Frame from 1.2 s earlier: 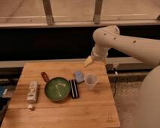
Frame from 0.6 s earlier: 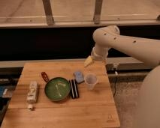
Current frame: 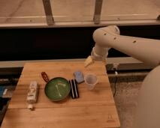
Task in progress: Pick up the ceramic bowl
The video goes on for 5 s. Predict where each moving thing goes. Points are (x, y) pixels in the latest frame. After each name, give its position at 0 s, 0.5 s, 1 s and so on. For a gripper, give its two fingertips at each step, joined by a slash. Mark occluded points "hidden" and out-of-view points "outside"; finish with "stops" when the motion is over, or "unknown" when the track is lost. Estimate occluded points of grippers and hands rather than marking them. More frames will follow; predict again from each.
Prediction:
robot's right gripper: (85, 67)/(102, 64) (85, 67)/(102, 64) (85, 67)/(102, 64) (75, 70)/(90, 64) (66, 72)/(81, 66) (60, 74)/(74, 66) (59, 75)/(72, 67) (54, 78)/(67, 69) (56, 81)/(67, 74) (57, 83)/(68, 77) (57, 85)/(67, 80)

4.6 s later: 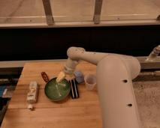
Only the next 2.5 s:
robot's right gripper: (57, 83)/(68, 77) (56, 85)/(67, 80) (56, 86)/(67, 81) (55, 87)/(66, 81) (58, 88)/(66, 84) (62, 87)/(64, 86)

